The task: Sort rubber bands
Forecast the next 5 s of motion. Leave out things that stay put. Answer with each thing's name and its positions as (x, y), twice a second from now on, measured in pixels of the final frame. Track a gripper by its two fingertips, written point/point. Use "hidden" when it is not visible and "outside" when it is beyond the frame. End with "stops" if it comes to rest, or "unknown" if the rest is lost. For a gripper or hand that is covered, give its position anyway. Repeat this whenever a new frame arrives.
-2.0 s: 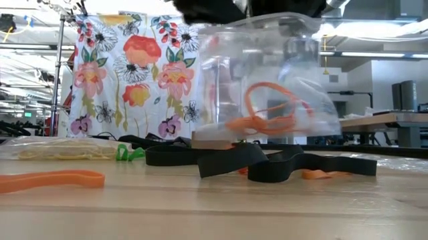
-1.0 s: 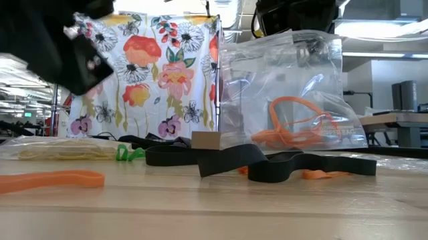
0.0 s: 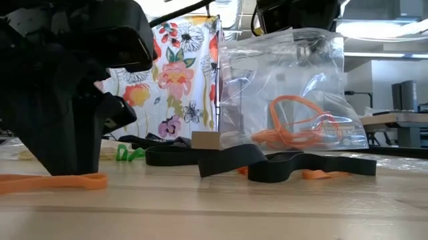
clear zipper bag: (291, 91) (291, 91) (290, 90) (289, 90) (274, 92) (259, 93) (250, 94) (266, 93) (281, 92) (281, 92) (275, 90)
orange rubber band: (50, 183) (49, 181) (80, 145) (111, 109) (166, 84) (221, 58) (264, 40) (259, 51) (254, 63) (254, 58) (257, 53)
bunch of orange rubber bands: (295, 125) (295, 125) (294, 125) (292, 124) (277, 123) (263, 123) (255, 122) (275, 122) (295, 121) (294, 121) (287, 121)
robot's left gripper: (68, 192)/(48, 190) (77, 137)/(55, 131) (83, 195)/(64, 195) (131, 119)/(131, 119) (240, 6)/(240, 5) (262, 17)/(262, 17) (282, 37)/(282, 37) (267, 65)/(267, 65) (266, 59)/(266, 59) (265, 63)/(269, 58) (260, 58)/(266, 52)
robot's right gripper: (314, 51)/(314, 51) (314, 51)/(314, 52) (313, 50)/(313, 51) (313, 50)/(313, 51) (311, 49)/(311, 50) (298, 48)/(298, 49) (275, 59)/(275, 59) (281, 56)/(281, 57) (285, 49)/(285, 50) stops

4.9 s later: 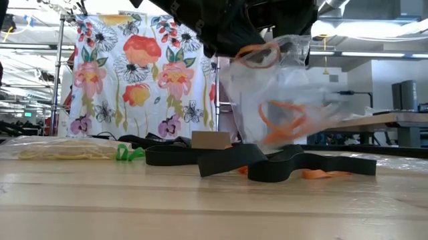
clear zipper bag: (278, 92) (265, 83) (263, 87) (276, 91) (284, 87) (290, 83) (293, 81) stops
orange rubber band: (257, 55) (256, 43) (258, 54) (269, 113) (279, 106) (284, 101) (287, 99) stops
orange rubber band: (235, 149) (235, 149) (235, 149) (235, 149) (235, 149) hidden (244, 148) stops
bunch of orange rubber bands: (292, 122) (266, 117) (260, 121) (276, 126) (283, 117) (287, 113) (291, 112) stops
robot's left gripper: (261, 62)/(267, 56) (255, 39)/(262, 35) (248, 28)/(256, 26) (211, 10)/(218, 17) (191, 84)/(192, 88) (227, 139)/(222, 148) (239, 147)/(234, 154) (223, 112)/(223, 112) (244, 150)/(244, 150) (238, 121)/(237, 122) (233, 114)/(232, 116)
robot's right gripper: (282, 49)/(282, 50) (282, 49)/(282, 49) (286, 48)/(286, 49) (295, 52)/(295, 52) (298, 62)/(298, 62) (311, 49)/(311, 49) (318, 46)/(318, 47) (319, 45)/(319, 46) (317, 44)/(317, 44) stops

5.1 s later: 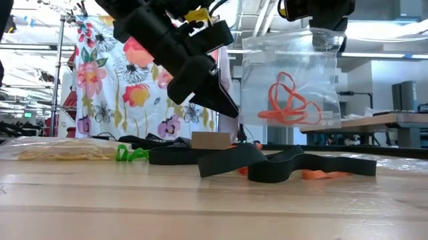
clear zipper bag: (292, 79) (291, 79) (291, 79) (291, 79) (291, 78) (292, 78) (290, 78) (291, 78) (291, 78) (287, 89) (258, 91)
orange rubber band: (286, 97) (284, 97) (284, 97) (284, 97) (285, 97) (285, 97) (284, 97) (284, 97) (285, 97) (281, 111) (252, 113)
orange rubber band: (244, 148) (244, 148) (243, 148) (237, 146) (232, 148) (229, 149) (229, 149) (230, 135) (231, 121) hidden (246, 24)
bunch of orange rubber bands: (289, 110) (288, 110) (288, 110) (288, 110) (289, 110) (289, 110) (288, 110) (288, 110) (289, 110) (288, 125) (261, 127)
robot's left gripper: (235, 112)/(235, 115) (228, 130)/(228, 135) (232, 145)/(232, 151) (231, 152)/(229, 158) (231, 140)/(231, 140) (227, 116)/(227, 117) (227, 133)/(224, 136) (231, 144)/(227, 150) (226, 137)/(226, 137) (240, 9)/(240, 8) (249, 14)/(249, 14)
robot's right gripper: (314, 45)/(314, 45) (314, 44)/(314, 45) (314, 44)/(314, 45) (315, 44)/(315, 45) (315, 44)/(315, 45) (315, 43)/(315, 44) (314, 44)/(314, 44) (315, 44)/(315, 44) (315, 44)/(315, 44) (306, 45)/(306, 46) (284, 63)/(284, 63)

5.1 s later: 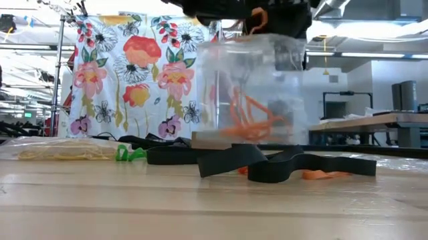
clear zipper bag: (251, 91) (249, 88) (246, 84) (255, 92) (244, 97) (244, 103) (246, 105) (246, 105) (249, 105) (252, 106) (261, 107)
orange rubber band: (245, 113) (243, 112) (241, 111) (251, 120) (242, 122) (239, 124) (244, 126) (244, 126) (246, 127) (248, 128) (257, 132)
orange rubber band: (246, 24) (243, 32) (239, 39) (243, 45) (239, 53) (241, 56) (240, 63) (241, 68) (247, 73) (252, 78) (256, 110)
bunch of orange rubber bands: (255, 126) (252, 123) (249, 121) (263, 127) (249, 130) (245, 134) (250, 136) (249, 137) (251, 138) (254, 139) (266, 140)
robot's left gripper: (249, 15)/(249, 15) (248, 21)/(248, 21) (244, 30)/(244, 30) (241, 36)/(241, 36) (237, 47)/(237, 47) (239, 42)/(239, 42) (236, 51)/(236, 51) (236, 51)/(238, 47) (237, 44)/(241, 42) (179, 83)/(179, 81) (182, 109)/(176, 106)
robot's right gripper: (278, 55)/(278, 56) (276, 47)/(276, 47) (266, 45)/(266, 45) (271, 51)/(271, 51) (267, 59)/(267, 59) (270, 73)/(270, 73) (269, 73)/(269, 73) (269, 72)/(269, 73) (267, 73)/(267, 74) (277, 75)/(277, 75) (280, 77)/(280, 77)

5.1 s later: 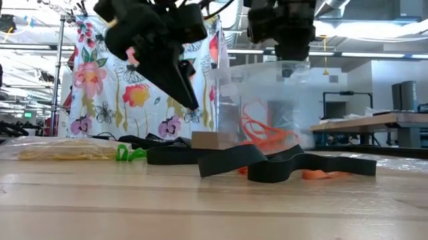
clear zipper bag: (263, 107) (268, 107) (276, 108) (278, 108) (281, 107) (276, 106) (262, 104) (249, 100) (253, 93) (250, 95) (245, 89)
orange rubber band: (259, 133) (263, 135) (270, 136) (272, 136) (275, 136) (269, 135) (254, 132) (242, 128) (244, 124) (241, 124) (234, 118)
orange rubber band: (256, 118) (278, 127) (285, 130) (288, 130) (291, 130) (284, 128) (269, 125) (258, 122) (265, 119) (260, 119) (255, 114)
orange rubber band: hidden hidden hidden hidden hidden (209, 77) (228, 61) (256, 37) (259, 26) (249, 27) (245, 24)
bunch of orange rubber bands: (269, 140) (277, 141) (282, 142) (285, 142) (288, 143) (282, 141) (267, 139) (253, 135) (256, 131) (254, 132) (246, 127)
robot's left gripper: (193, 108)/(187, 106) (201, 117)/(197, 116) (202, 149)/(199, 150) (198, 153)/(196, 154) (188, 158)/(187, 159) (197, 112)/(197, 112) (246, 38)/(246, 38) (259, 24)/(259, 24) (257, 12)/(257, 12) (255, 19)/(255, 19) (259, 8)/(259, 8)
robot's right gripper: (282, 77)/(282, 78) (290, 76)/(290, 77) (303, 77)/(302, 77) (306, 75)/(306, 76) (310, 75)/(309, 75) (313, 75)/(312, 76) (287, 70)/(287, 71) (273, 68)/(273, 69) (294, 64)/(293, 65) (282, 63)/(282, 63) (280, 60)/(280, 61)

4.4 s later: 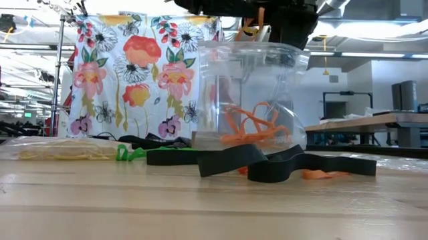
clear zipper bag: (251, 97) (246, 90) (241, 84) (251, 89) (247, 90) (255, 90) (267, 91) (274, 91) (273, 90) (274, 87) (274, 85)
orange rubber band: (242, 125) (236, 119) (229, 113) (245, 123) (248, 124) (256, 124) (264, 124) (269, 124) (268, 123) (270, 119) (272, 117)
orange rubber band: (261, 120) (256, 115) (250, 110) (267, 110) (268, 112) (273, 111) (278, 110) (281, 109) (279, 109) (274, 106) (274, 104)
orange rubber band: (250, 28) (246, 25) (242, 22) (236, 41) (235, 45) (236, 49) (237, 54) (236, 58) (234, 57) (240, 46) (240, 43)
bunch of orange rubber bands: (255, 133) (248, 128) (240, 123) (266, 125) (267, 125) (276, 124) (286, 123) (293, 122) (292, 122) (289, 119) (288, 118)
robot's left gripper: (257, 14)/(257, 14) (259, 7)/(259, 7) (258, 10)/(258, 10) (255, 42)/(255, 42) (254, 47)/(254, 47) (250, 57)/(250, 57) (252, 64)/(252, 62) (251, 60)/(251, 58) (252, 57)/(253, 55) (262, 43)/(262, 43) (261, 42)/(261, 42)
robot's right gripper: (283, 62)/(282, 63) (279, 61)/(279, 62) (277, 59)/(277, 60) (273, 47)/(272, 48) (270, 49)/(269, 50) (280, 41)/(280, 41) (272, 42)/(272, 43) (276, 43)/(276, 44) stops

